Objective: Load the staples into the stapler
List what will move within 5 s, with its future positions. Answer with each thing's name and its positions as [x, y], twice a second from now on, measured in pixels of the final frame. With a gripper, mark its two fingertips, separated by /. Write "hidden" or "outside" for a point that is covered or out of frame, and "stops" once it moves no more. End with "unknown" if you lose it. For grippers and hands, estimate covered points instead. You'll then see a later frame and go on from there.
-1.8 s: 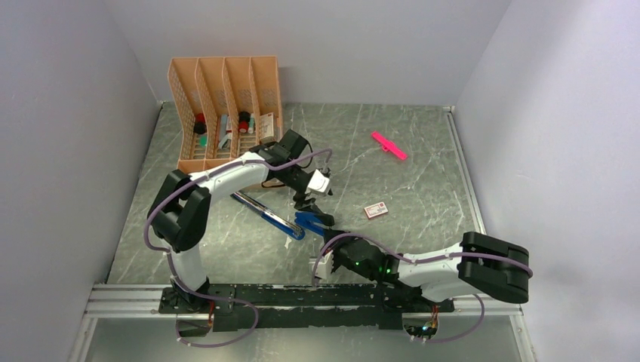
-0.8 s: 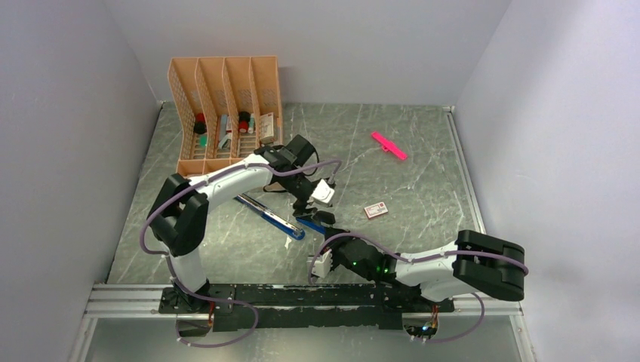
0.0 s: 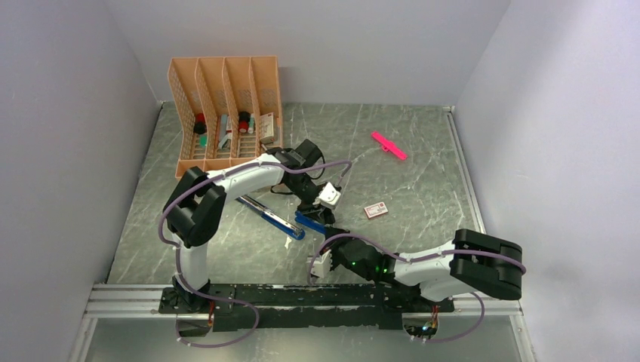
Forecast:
blue stapler: [314, 224] [314, 224] [315, 222] [315, 219] [320, 211] [326, 203] [326, 202] [331, 201] [302, 199] [293, 194] [289, 184]
robot's left gripper: [331, 218]/[327, 225] [331, 217]/[326, 224] [330, 214]/[325, 222] [330, 212]/[326, 219] [328, 205]/[326, 214] [334, 192]/[334, 200] [334, 188]/[335, 196] [315, 186]/[318, 193] [284, 181]/[290, 188] [286, 178]/[291, 184] [290, 159]/[295, 167]
robot's right gripper: [325, 229]/[324, 227] [325, 230]/[325, 227] [324, 235]/[324, 223] [330, 227]/[337, 215] [364, 177]/[376, 178] [350, 186]/[360, 190] [346, 188]/[352, 191] [355, 186]/[356, 187] [371, 184]/[371, 184] [356, 169]/[366, 173] [330, 173]/[338, 163]

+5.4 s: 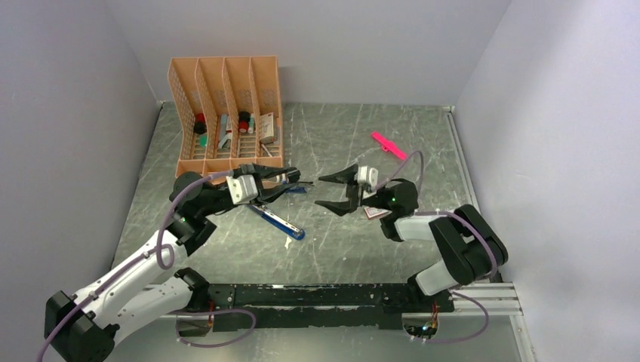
blue stapler: [292, 186] [298, 194] [300, 197] [297, 194] [294, 184] [278, 187] [255, 210] [247, 225] [246, 225] [249, 219] [250, 217]
robot's left gripper: [294, 170]/[298, 180] [299, 185]/[300, 196] [300, 187]/[300, 198] [292, 181]/[294, 192] [254, 160]/[267, 178] [219, 149]/[239, 160] [188, 130]/[208, 134] [195, 139]/[216, 143] [195, 141]/[217, 146] [199, 142]/[221, 146] [203, 141]/[226, 146]
robot's right gripper: [315, 200]/[319, 178] [304, 206]/[305, 185] [302, 205]/[302, 195] [307, 199]/[307, 197] [314, 192]/[314, 189] [303, 194]/[304, 192] [277, 225]/[278, 222] [264, 234]/[265, 232] [260, 233]/[262, 231] [264, 227]/[266, 223] [264, 229]/[272, 216]

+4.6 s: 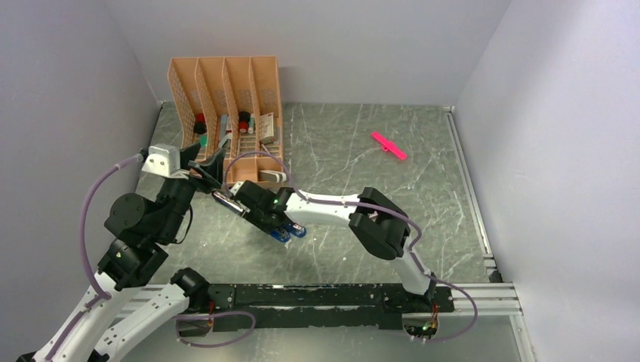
small red and white staple box: hidden hidden hidden [376, 210] hidden hidden [378, 204] [376, 203] [377, 203] [376, 203] [361, 201]
robot's left gripper: [200, 141]/[223, 146] [205, 141]/[228, 146] [244, 151]/[272, 159] [261, 159]/[287, 166] [260, 158]/[286, 165] [262, 161]/[288, 165] [265, 164]/[291, 167] [268, 163]/[293, 167] stops
robot's right gripper: [265, 226]/[270, 219] [268, 222]/[278, 208] [358, 184]/[374, 183] [372, 191]/[389, 195] [361, 214]/[377, 220] [352, 199]/[366, 206] [363, 188]/[380, 192] [370, 191]/[390, 195] [366, 197]/[385, 200] [367, 200]/[383, 201] [357, 201]/[366, 199]

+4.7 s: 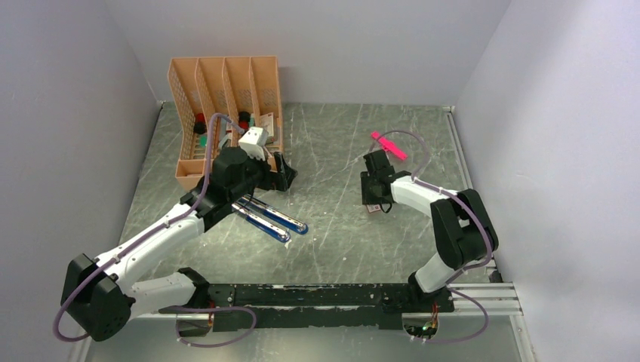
small red and white staple box: [372, 202] [352, 200] [335, 199] [336, 201] [336, 201] [337, 200] [344, 197] stops
robot's left gripper: [271, 166]/[295, 171] [261, 151]/[285, 152] [253, 124]/[272, 120] [266, 122]/[282, 120] [271, 126]/[286, 126] [273, 127]/[287, 128] [286, 128]/[296, 127] [322, 149]/[330, 147] [325, 167]/[333, 165] [333, 182]/[339, 180] [339, 184]/[344, 183]
robot's right gripper: [366, 201]/[376, 201] [338, 199]/[347, 195] [330, 204]/[339, 195] [334, 190]/[345, 179] [337, 206]/[348, 194] [335, 206]/[344, 197] [345, 199]/[352, 193] stops

